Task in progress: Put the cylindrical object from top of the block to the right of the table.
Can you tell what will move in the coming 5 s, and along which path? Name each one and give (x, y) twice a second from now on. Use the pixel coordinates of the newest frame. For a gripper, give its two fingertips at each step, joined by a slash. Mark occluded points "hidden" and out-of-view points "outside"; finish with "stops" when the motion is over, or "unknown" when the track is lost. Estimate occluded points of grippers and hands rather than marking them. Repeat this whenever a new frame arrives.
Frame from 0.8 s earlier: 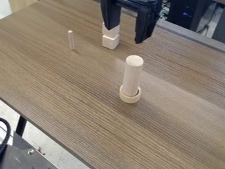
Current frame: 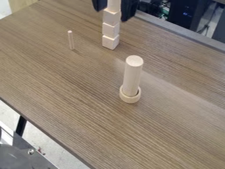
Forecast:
short wooden cylinder: (114, 1) (114, 1) (114, 1) (114, 1) (114, 1) (114, 1) (113, 1) (122, 2) (143, 12) (154, 28) (157, 50)
black robot gripper: (99, 11)/(125, 21) (97, 2)/(120, 6) outside outside outside (100, 0)/(118, 5) (103, 1)/(115, 7) outside (142, 13)/(155, 21) (143, 26)/(157, 35) (146, 48)/(160, 58)

